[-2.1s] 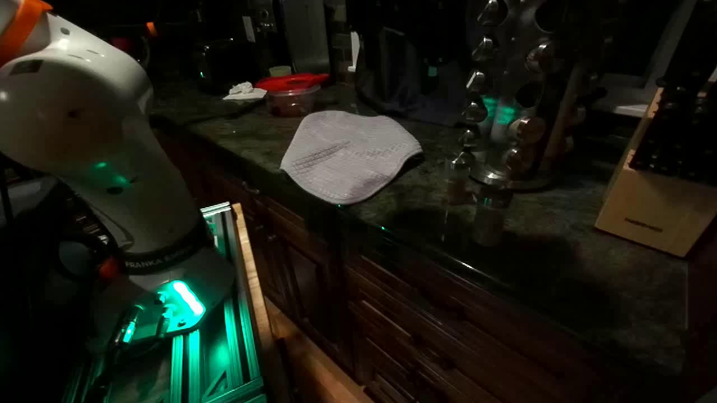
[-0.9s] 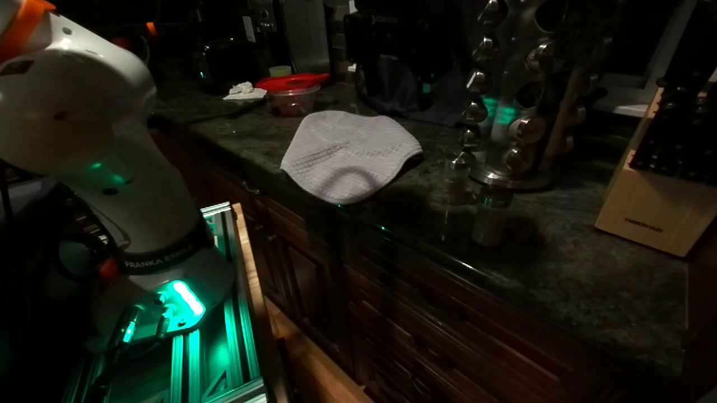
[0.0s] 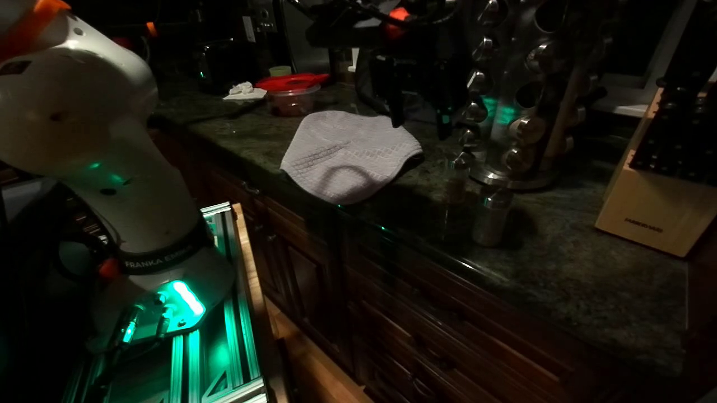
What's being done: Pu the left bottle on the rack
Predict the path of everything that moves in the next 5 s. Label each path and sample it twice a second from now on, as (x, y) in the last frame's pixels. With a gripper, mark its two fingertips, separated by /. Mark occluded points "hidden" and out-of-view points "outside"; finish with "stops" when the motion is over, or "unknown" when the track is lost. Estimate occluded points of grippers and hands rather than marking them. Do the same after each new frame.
black robot gripper: (398, 127)/(444, 138) (407, 138)/(454, 151) (418, 142)/(465, 158) (424, 142)/(468, 161) (429, 145)/(469, 164) (432, 152)/(464, 168) (435, 159)/(459, 171) (436, 158)/(461, 171) (432, 150)/(472, 168) (440, 161)/(462, 169) (437, 156)/(456, 164)

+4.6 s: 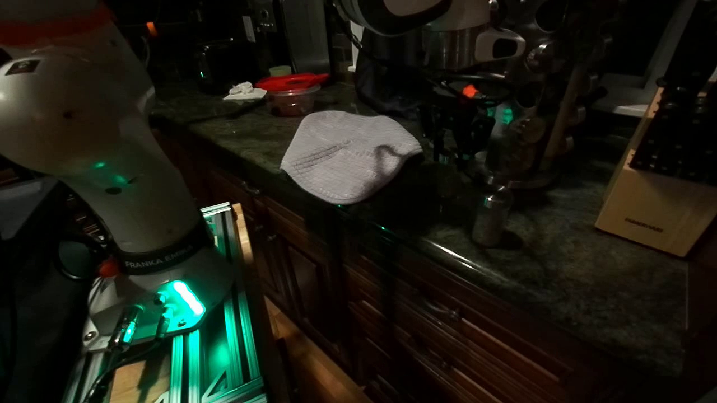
glass spice bottle with silver cap: (450, 177) (444, 171) (437, 155) (435, 140) (435, 125) (448, 115) (473, 111) (496, 104) (512, 100) (520, 100) (525, 102)
black robot gripper: (441, 161)/(460, 169) (436, 155)/(455, 163) (429, 137)/(449, 144) (429, 120)/(450, 128) (430, 104)/(451, 114) (446, 96)/(467, 107) (475, 94)/(493, 105) (499, 91)/(516, 103) (516, 88)/(532, 100) (524, 89)/(540, 101) (529, 93)/(546, 105)

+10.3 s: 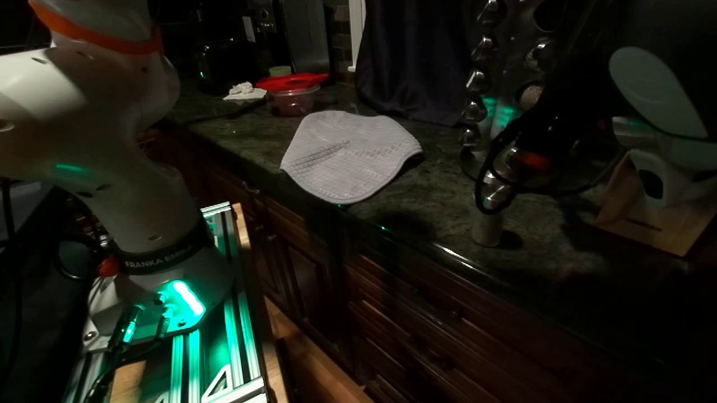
glass spice bottle with silver cap: (538, 97) (538, 98) (536, 97) (532, 94) (527, 94) (525, 96) (525, 97) (524, 96) stops
black robot gripper: (538, 95)/(557, 105) (538, 95)/(557, 105) (536, 93)/(555, 103) (532, 90)/(551, 100) (526, 91)/(545, 101) (522, 94)/(541, 103) (521, 96)/(541, 105) (519, 95)/(540, 104) stops

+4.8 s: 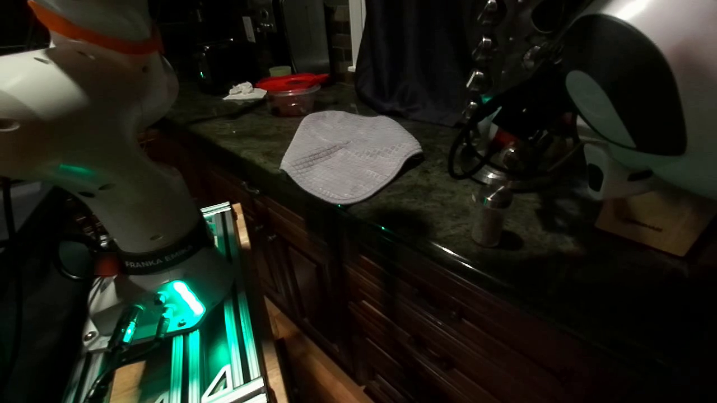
black robot gripper: (515, 95)/(537, 103) (512, 93)/(533, 100) (511, 92)/(532, 98) (511, 92)/(532, 98) (511, 92)/(534, 98) (508, 90)/(541, 98) (504, 89)/(547, 98) (502, 88)/(554, 98) (509, 87)/(561, 97) (513, 86)/(566, 96) (518, 86)/(571, 95)

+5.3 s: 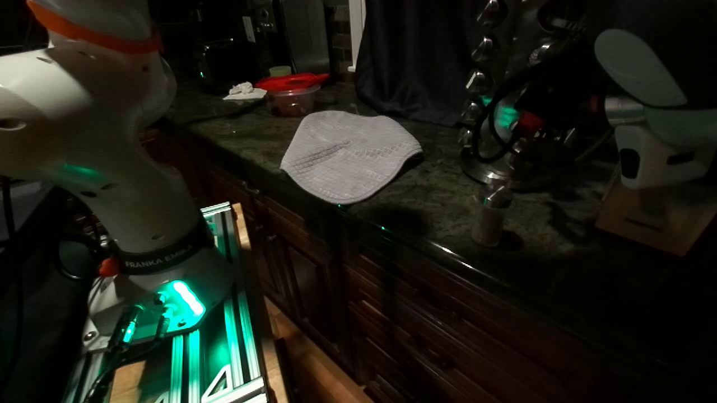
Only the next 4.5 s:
black robot gripper: (523, 86)/(576, 95) (525, 86)/(578, 95) (527, 86)/(579, 94) (525, 86)/(578, 94) (517, 85)/(569, 93) (509, 84)/(560, 92) (499, 83)/(549, 91) (497, 83)/(547, 91) (504, 80)/(555, 88) (506, 82)/(556, 90)

